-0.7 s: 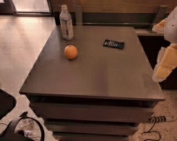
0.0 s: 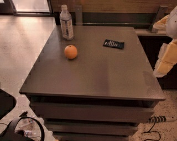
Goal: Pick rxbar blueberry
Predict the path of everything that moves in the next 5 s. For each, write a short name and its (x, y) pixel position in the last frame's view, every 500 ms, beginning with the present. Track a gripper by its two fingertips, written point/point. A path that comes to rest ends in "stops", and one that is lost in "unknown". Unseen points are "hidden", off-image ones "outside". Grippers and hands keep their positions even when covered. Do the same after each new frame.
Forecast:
robot gripper: (157, 75)/(154, 26) (152, 65)/(154, 22) (148, 55)/(155, 18) (143, 48)/(154, 17) (136, 47)/(148, 21) (131, 48)/(142, 26) (128, 49)/(137, 29) (126, 50)/(135, 32) (123, 51)/(132, 34) (121, 51)/(129, 34) (117, 52)/(125, 35)

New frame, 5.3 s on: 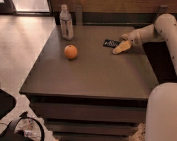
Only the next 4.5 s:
dark blue snack bar: (114, 44) (114, 44) (114, 44) (114, 44) (114, 43) (114, 43) (114, 43) (115, 40) (115, 34) (115, 30)
robot gripper: (114, 52)/(122, 36) (112, 52)/(121, 36) (111, 51)/(120, 36) (111, 48)/(117, 37) (112, 44)/(114, 38) (112, 44)/(114, 38) (112, 44)/(114, 38) (112, 42)/(114, 36) (112, 36)/(114, 29) (112, 32)/(114, 25)

